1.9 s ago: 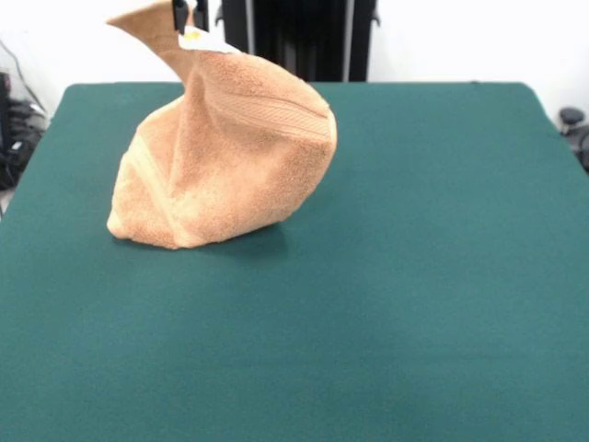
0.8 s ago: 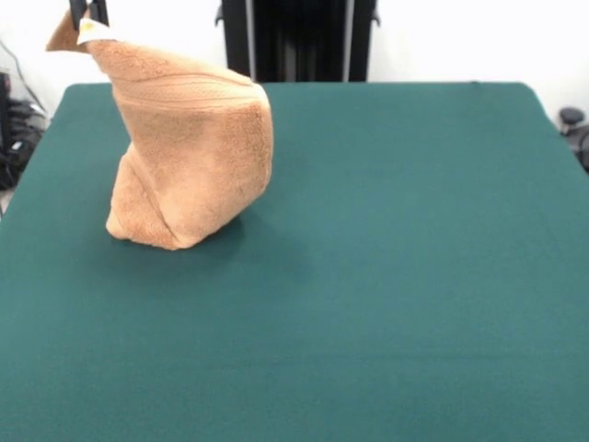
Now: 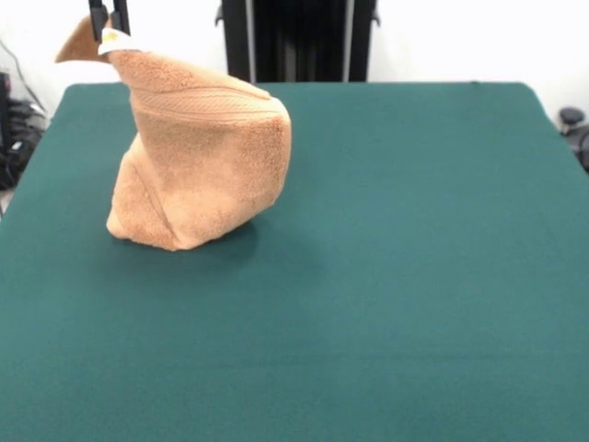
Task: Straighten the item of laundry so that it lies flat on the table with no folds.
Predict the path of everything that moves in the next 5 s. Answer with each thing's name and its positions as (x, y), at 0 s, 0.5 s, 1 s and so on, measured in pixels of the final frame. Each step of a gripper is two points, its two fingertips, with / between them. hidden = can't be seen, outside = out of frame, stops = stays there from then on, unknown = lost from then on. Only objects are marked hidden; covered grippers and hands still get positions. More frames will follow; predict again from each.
orange towel: (193, 149) (198, 151) (202, 149) (225, 144) (334, 120) (372, 116) (336, 85) (359, 26) (344, 20) (354, 27) (322, 65)
gripper: (117, 47)/(113, 46) (126, 50)/(122, 49) (136, 44)/(132, 44) outside outside outside outside outside outside outside outside

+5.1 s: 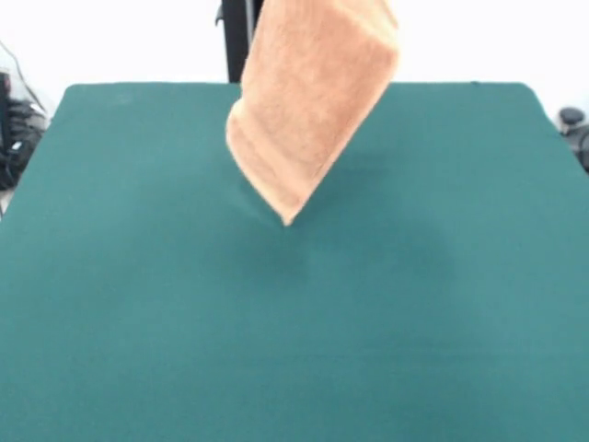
orange towel: (313, 74) (322, 116) (322, 142) (311, 146) (249, 158) (192, 166) (154, 191) (141, 207) (137, 217) (133, 224) (131, 231)
gripper: outside outside (294, 57)/(291, 57) (263, 90)/(260, 90) (161, 136)/(158, 136) (71, 164)/(67, 164) (28, 176)/(24, 176) (8, 210)/(4, 211) (13, 261)/(9, 261) (24, 298)/(20, 298) (24, 308)/(20, 309)

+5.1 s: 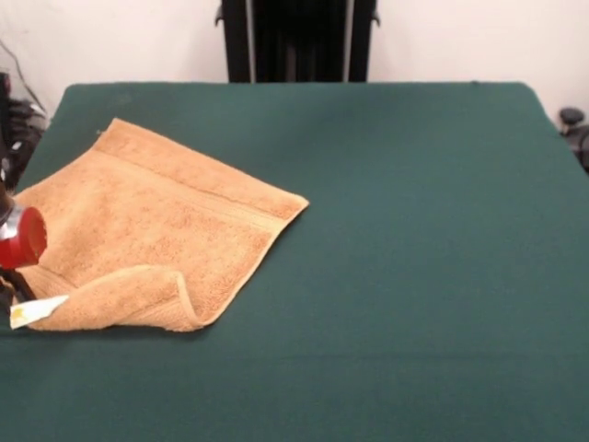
orange towel: (131, 232) (134, 257) (145, 285) (159, 308) (179, 318) (202, 315) (208, 310) (210, 308) (211, 309) (211, 309) (218, 312)
gripper: (27, 315)/(23, 315) (44, 353)/(40, 354) (70, 399)/(66, 400) (131, 436)/(127, 437) (190, 438)/(186, 439) (259, 416)/(255, 418) (270, 391)/(266, 393) (281, 380)/(261, 389) (294, 376)/(255, 392) (295, 377)/(256, 393) (300, 365)/(259, 382)

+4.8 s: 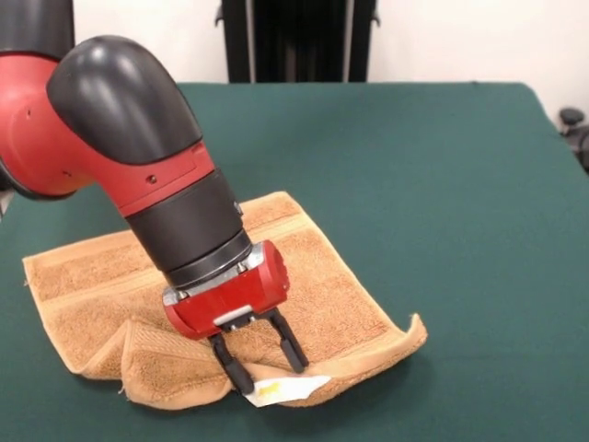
orange towel: (213, 309) (225, 317) stops
gripper: (299, 375)/(259, 391) (310, 285)/(265, 305) (290, 93)/(237, 118) outside (74, 37)/(6, 44) (96, 105)/(36, 110) (127, 182)/(73, 186) (135, 218)/(90, 221) (157, 233)/(120, 239) (209, 240)/(174, 250) (234, 230)/(198, 239)

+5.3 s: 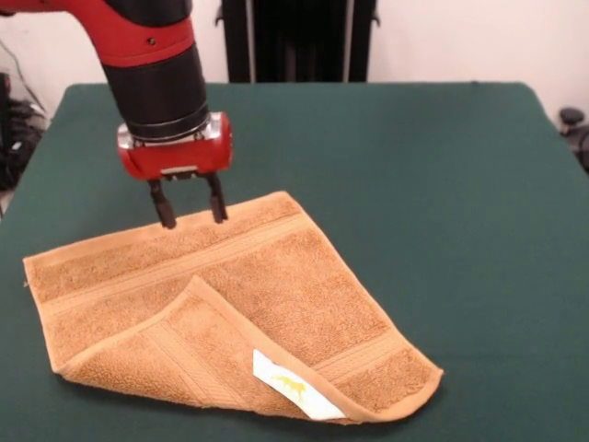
gripper: (216, 222)/(179, 227) (171, 211)/(136, 205) (126, 187)/(92, 177) (94, 199)/(58, 192) (113, 232)/(76, 233) (185, 258)/(149, 264) (236, 269)/(202, 277) (247, 287)/(212, 295) (248, 289)/(212, 296) (248, 290)/(211, 296) (210, 300)/(171, 304)

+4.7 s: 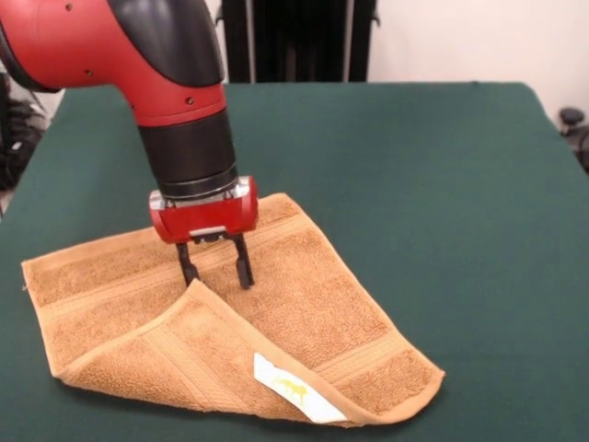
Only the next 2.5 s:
orange towel: (225, 320) (222, 322) (217, 333) (212, 341) stops
gripper: (242, 289)/(205, 295) (173, 315)/(132, 316) (106, 346)/(57, 345) (41, 362)/outside (16, 360)/outside outside

